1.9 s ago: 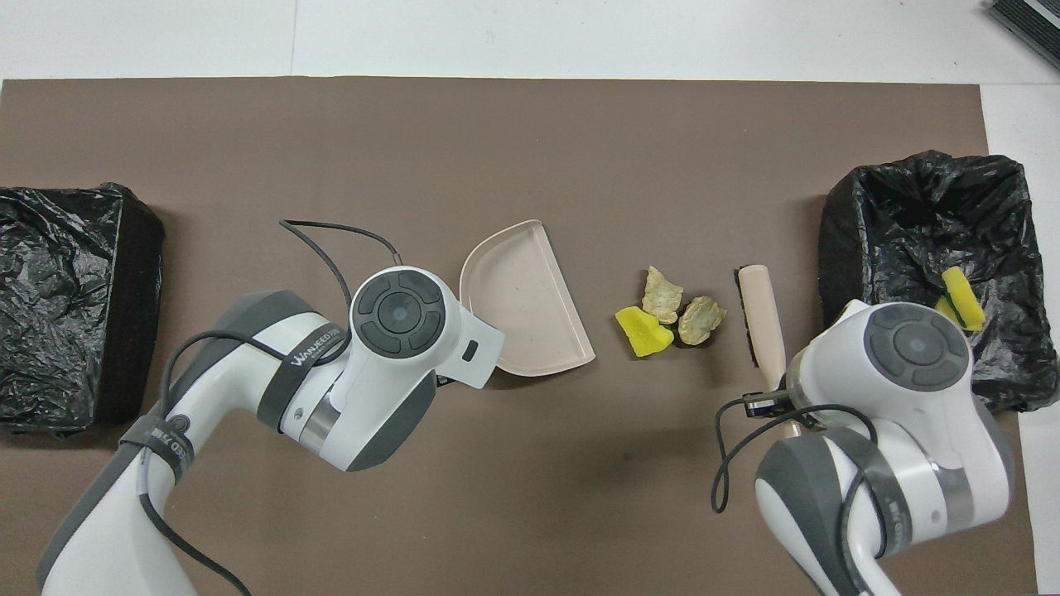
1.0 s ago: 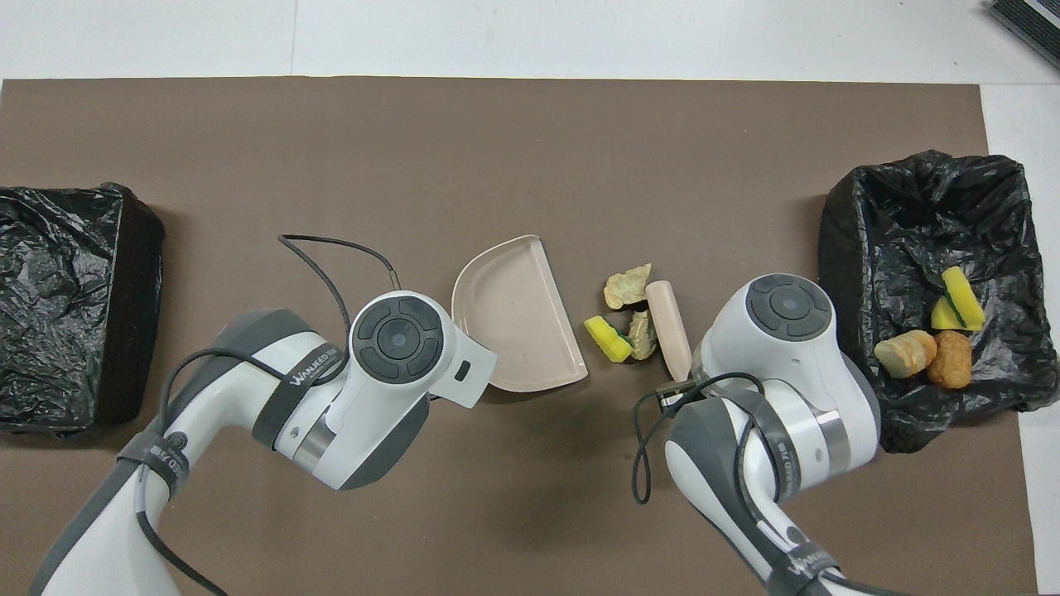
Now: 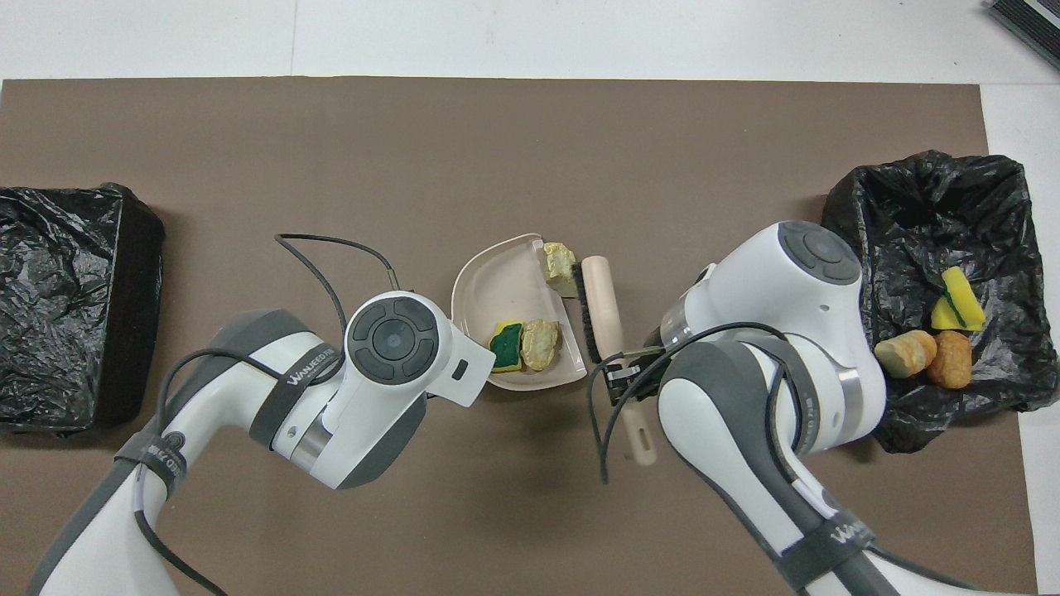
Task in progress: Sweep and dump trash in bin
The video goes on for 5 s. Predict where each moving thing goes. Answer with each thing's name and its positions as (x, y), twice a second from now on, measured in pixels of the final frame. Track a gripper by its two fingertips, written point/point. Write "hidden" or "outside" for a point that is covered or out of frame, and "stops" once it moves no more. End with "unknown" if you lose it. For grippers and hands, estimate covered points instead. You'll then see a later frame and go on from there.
beige dustpan: (500, 321) (497, 319) (493, 316) (486, 311) (454, 293) (310, 275) (204, 268) (46, 266) (3, 301) hidden hidden
beige hand brush: (614, 356) (625, 329) (621, 323) (598, 354) (651, 387) (550, 469) (534, 491) (543, 502) stops
yellow-green sponge piece: (507, 346) (505, 344) (502, 341) (497, 335) (460, 320) (310, 308) (220, 303) hidden hidden hidden (7, 353)
angular pale yellow scrap: (558, 267) (557, 268) (547, 272) (521, 283) (495, 268) (359, 263) (257, 256) (57, 266) (2, 281) (12, 285) (10, 293)
rounded tan scrap: (540, 344) (538, 342) (535, 340) (529, 336) (500, 323) (352, 320) (250, 313) (52, 297) hidden (88, 286) (93, 288)
robot's left gripper: (423, 353)/(417, 332) (421, 351)/(415, 331) (417, 349)/(410, 329) (414, 347)/(407, 327) (350, 308)/(347, 286) (148, 287)/(147, 262) outside outside outside outside outside
robot's right gripper: (644, 389)/(628, 392) (689, 334)/(673, 341) (607, 363)/(592, 367) (619, 389)/(601, 392) (636, 448)/(615, 445) (548, 533)/(529, 533) (553, 550)/(535, 551) (555, 554)/(537, 554) (553, 550)/(536, 550) (567, 546)/(521, 549) (586, 472)/(520, 472)

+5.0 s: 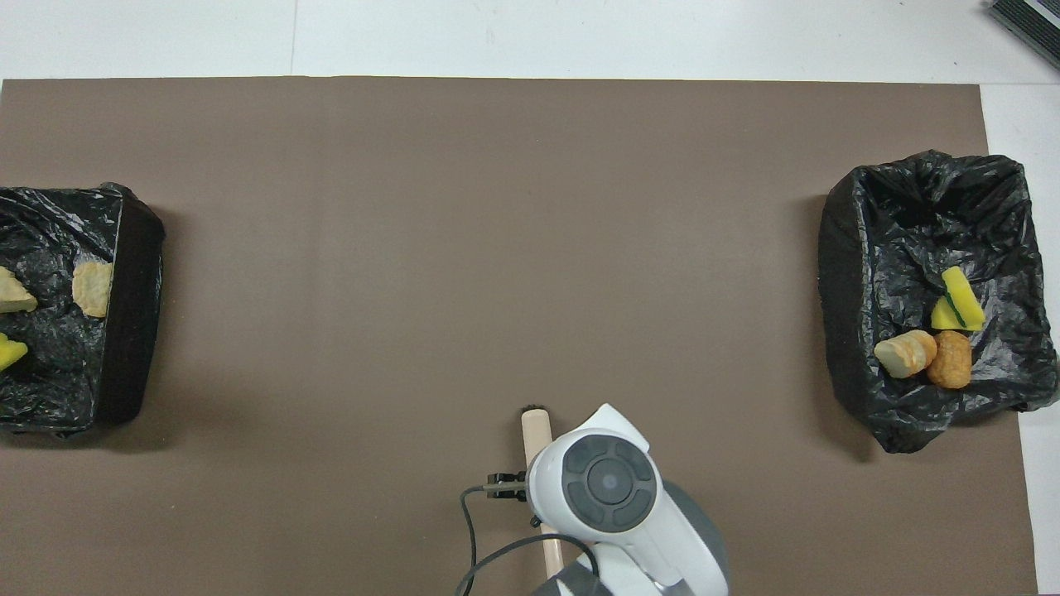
beige dustpan: hidden (13, 257) (66, 254) (258, 224) (436, 228) (508, 241) (533, 249) stops
robot's left gripper: outside outside (68, 281)/(54, 258) (270, 296)/(247, 283) (431, 302)/(408, 297) (516, 304)/(494, 303) (546, 312)/(525, 312) (547, 295)/(508, 294) (470, 273)/(400, 265) (270, 256)/(185, 237) (116, 271)/(22, 248)
robot's right gripper: (581, 481)/(515, 482) (673, 375)/(602, 368) (809, 307)/(733, 287) (919, 297)/(834, 273) outside/(979, 283) outside/(997, 295) (1019, 340)/(921, 319) (1046, 320)/(948, 308) (1058, 310)/(960, 296) outside/(992, 302) outside/(982, 302)

